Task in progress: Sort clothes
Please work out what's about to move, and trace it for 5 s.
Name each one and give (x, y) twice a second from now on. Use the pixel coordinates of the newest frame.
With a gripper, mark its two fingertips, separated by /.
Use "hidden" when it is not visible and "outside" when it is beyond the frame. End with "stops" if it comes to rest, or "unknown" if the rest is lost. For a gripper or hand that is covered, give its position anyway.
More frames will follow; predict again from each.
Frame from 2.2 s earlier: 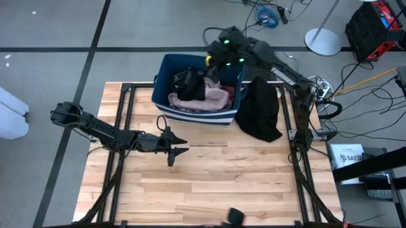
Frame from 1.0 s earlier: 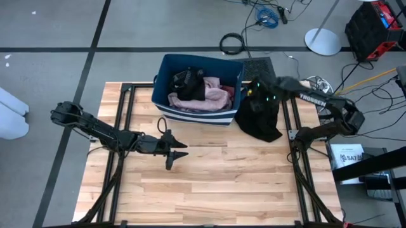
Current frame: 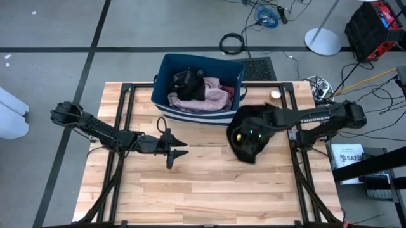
black shirt: (250, 132) (224, 162) (214, 175) (214, 175) (213, 175) (213, 173) (214, 170) (216, 169) (220, 168) (223, 168) (223, 168)
robot's left gripper: (187, 145)/(188, 152) (188, 145)/(189, 152) (186, 153)/(187, 160) (182, 161)/(183, 168) (183, 157)/(185, 163) (183, 157)/(185, 165) (184, 151)/(186, 158) (185, 157)/(186, 164) (198, 172)/(198, 181) (202, 173)/(204, 182) (195, 172)/(197, 179)
robot's right gripper: (249, 141)/(249, 141) (224, 175)/(224, 174) (238, 171)/(239, 166) (241, 183)/(242, 176) (213, 195)/(213, 188) (218, 188)/(217, 182) (220, 181)/(220, 181) (248, 176)/(248, 176) (257, 172)/(257, 172) stops

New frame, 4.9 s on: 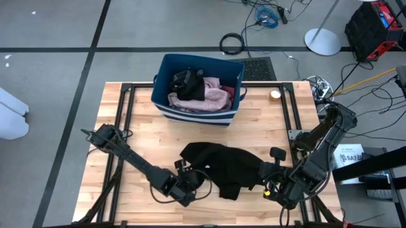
black shirt: (223, 168) (223, 168) (223, 169) (224, 170) (224, 169) (223, 169) (222, 169) (219, 167) (209, 165) (207, 118) (200, 108)
robot's left gripper: (195, 173)/(197, 181) (190, 172)/(192, 180) (193, 175)/(193, 175) (194, 175)/(194, 175) (195, 174)/(195, 174) (195, 174)/(195, 175) (194, 175)/(194, 176) (191, 171)/(191, 172) (181, 165)/(181, 166) (156, 112)/(156, 113) (136, 94)/(137, 95)
robot's right gripper: (257, 172)/(257, 172) (258, 173)/(258, 173) (258, 173)/(258, 173) (269, 182)/(270, 177) (244, 182)/(246, 176) (239, 184)/(240, 177) (244, 178)/(244, 178) (251, 174)/(251, 174) (243, 158)/(243, 158) (253, 93)/(253, 93) (251, 86)/(251, 86)

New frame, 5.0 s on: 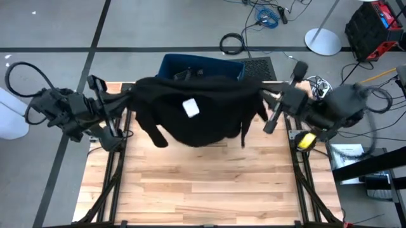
black shirt: (200, 108) (207, 162) (210, 186) (211, 181) (211, 181) (212, 181) (216, 181) (220, 180) (222, 179) (220, 176) (217, 173)
robot's left gripper: (136, 94)/(137, 95) (162, 163)/(162, 164) (172, 191)/(172, 191) (178, 163)/(178, 163) (178, 160)/(178, 160) (179, 161)/(181, 170) (178, 150)/(179, 161) stops
robot's right gripper: (251, 86)/(251, 86) (251, 158)/(251, 158) (247, 184)/(247, 184) (244, 170)/(244, 170) (245, 171)/(245, 171) (245, 179)/(247, 175) (243, 186)/(246, 175) (257, 183)/(257, 181) (251, 183)/(252, 182) (225, 173)/(225, 172) (210, 167)/(210, 166)

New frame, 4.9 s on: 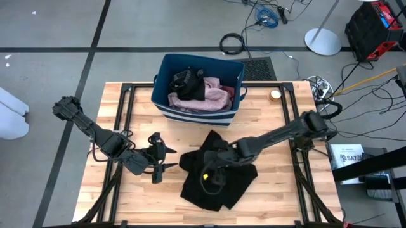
black shirt: (217, 173) (216, 173) (213, 173) (213, 173) (213, 172) (211, 171) (206, 170) stops
robot's right gripper: (209, 167)/(209, 166) (214, 169)/(215, 161) (234, 175)/(235, 164) (251, 182)/(253, 173) (254, 176)/(254, 176) (231, 174)/(231, 174) (207, 171)/(207, 170) (206, 173)/(205, 163) (203, 172)/(203, 157) (203, 177)/(204, 162) (205, 176)/(205, 168)

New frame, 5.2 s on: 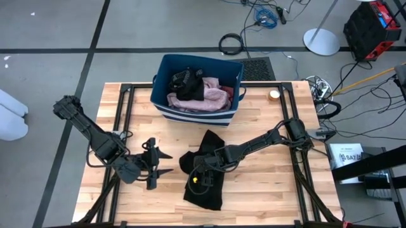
black shirt: (204, 170) (210, 174) (210, 174) (210, 174) (211, 174) (212, 173) (213, 173) (216, 173) (220, 169) (225, 150) (224, 108)
robot's left gripper: (173, 157)/(174, 169) (173, 158)/(174, 170) (173, 158)/(174, 170) (173, 158)/(174, 170) (173, 158)/(174, 170) (173, 158)/(174, 170) (173, 158)/(174, 170) (173, 158)/(174, 170) (173, 157)/(174, 169) (173, 157)/(174, 169) (183, 161)/(185, 172)
robot's right gripper: (205, 176)/(205, 172) (205, 180)/(206, 165) (203, 181)/(203, 165) (200, 175)/(201, 159) (200, 178)/(201, 163) (204, 176)/(206, 164) (206, 173)/(207, 169) (203, 173)/(203, 169) (208, 168)/(208, 164) (217, 148)/(217, 144) (228, 93)/(228, 89)

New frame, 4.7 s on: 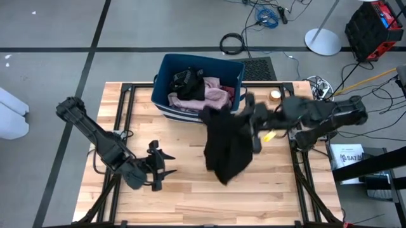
black shirt: (227, 142) (222, 85) (211, 75) (204, 82) (200, 88) (219, 89) (221, 92) (213, 93) (205, 92) (202, 91) (206, 93)
blue striped laundry basket: (198, 90) (198, 90) (198, 90) (198, 90) (198, 90) (214, 90) (221, 91) (221, 91) (216, 91) (209, 91) (209, 91)
robot's left gripper: (175, 158)/(176, 170) (192, 166)/(194, 178) (206, 168)/(207, 179) (206, 165)/(207, 175) (207, 159)/(207, 169) (209, 155)/(208, 166) (207, 154)/(205, 164) (206, 154)/(205, 164) (203, 155)/(201, 165) stops
robot's right gripper: (223, 130)/(223, 126) (234, 67)/(234, 63) (207, 40)/(208, 37) (177, 51)/(178, 49) (199, 81)/(200, 79) (232, 96)/(232, 94) (221, 96)/(221, 93) (194, 98)/(195, 96) (177, 89)/(178, 87) (183, 82)/(184, 80) (207, 92)/(208, 90)

